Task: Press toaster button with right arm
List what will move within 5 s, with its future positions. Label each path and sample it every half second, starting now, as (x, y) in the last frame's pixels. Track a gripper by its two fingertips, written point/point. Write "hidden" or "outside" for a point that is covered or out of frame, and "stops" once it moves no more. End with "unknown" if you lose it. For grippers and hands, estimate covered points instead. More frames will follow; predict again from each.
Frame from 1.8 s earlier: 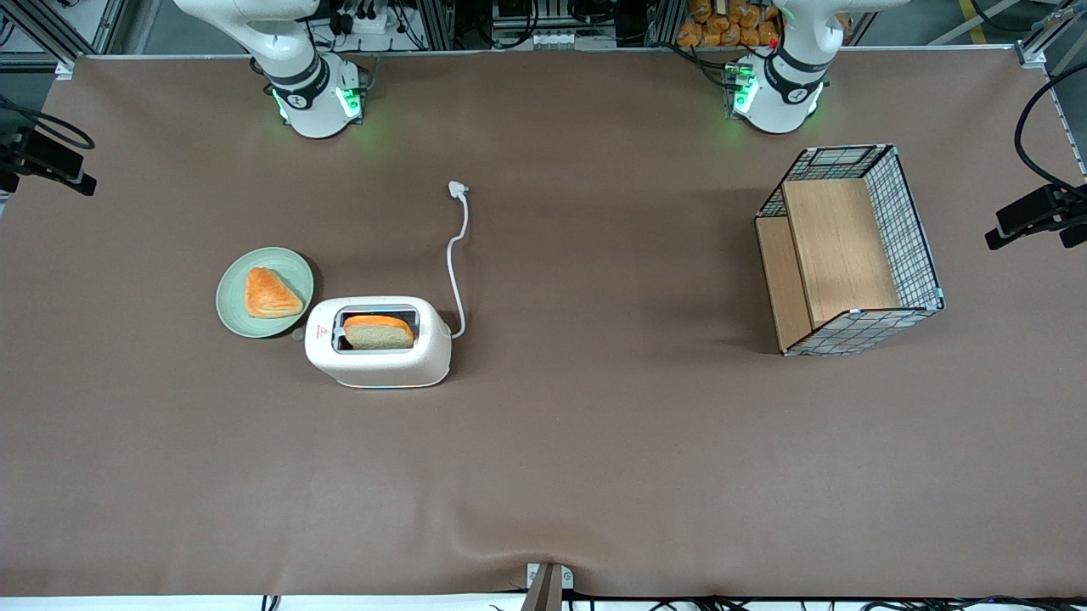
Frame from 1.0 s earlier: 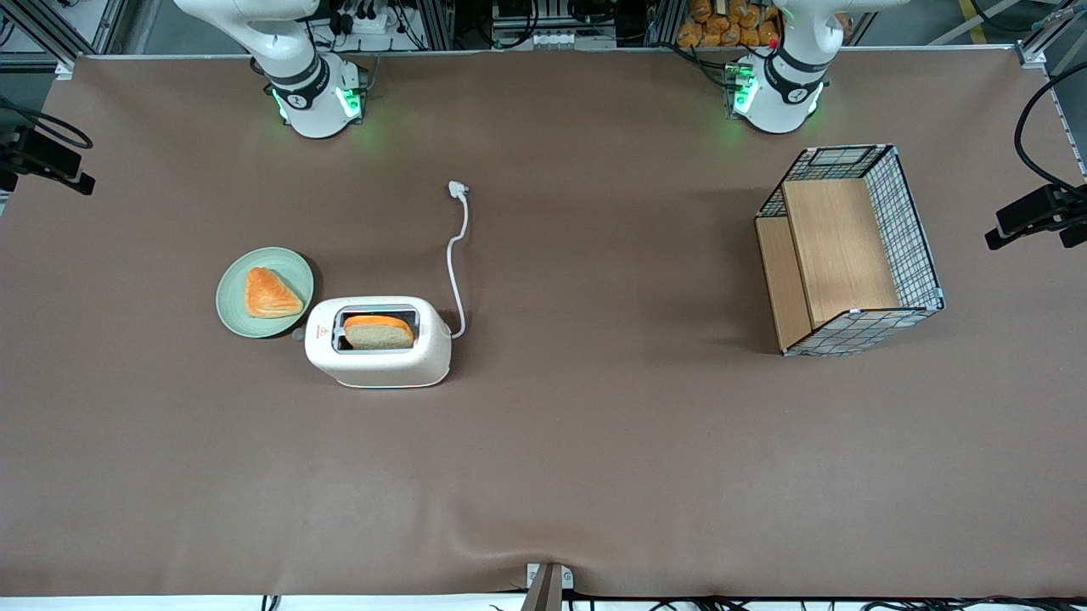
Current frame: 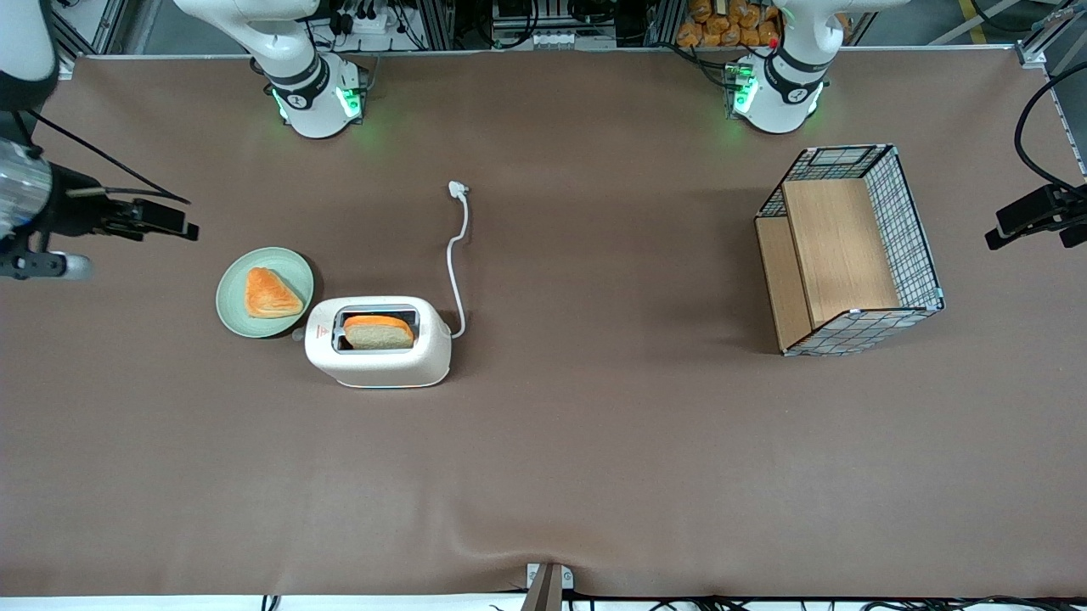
gripper: (147, 234)/(197, 234) (211, 258)/(256, 257) (249, 279)/(269, 279) (280, 302)/(280, 302) (294, 307)/(294, 307) (298, 318)/(299, 318) (301, 326)/(301, 326) (307, 331)/(307, 331) stops

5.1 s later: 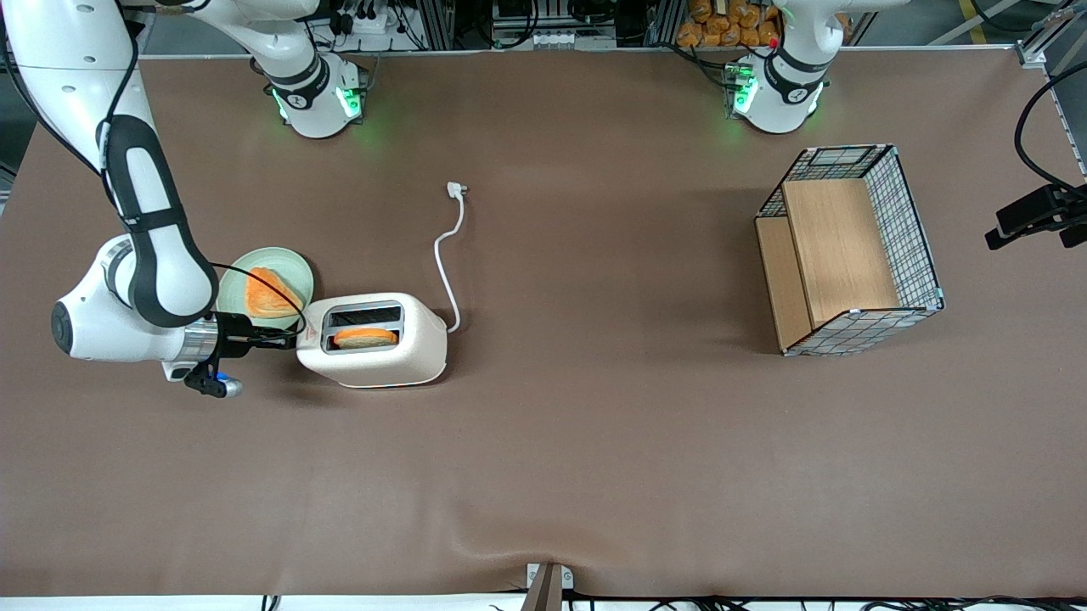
gripper: (308, 338)/(309, 338) (310, 342)/(311, 342) (283, 340)/(285, 340) (210, 335)/(242, 331) (157, 312)/(210, 303) (123, 272)/(182, 266) (67, 227)/(129, 225) (49, 196)/(111, 200) (39, 180)/(103, 187) stops

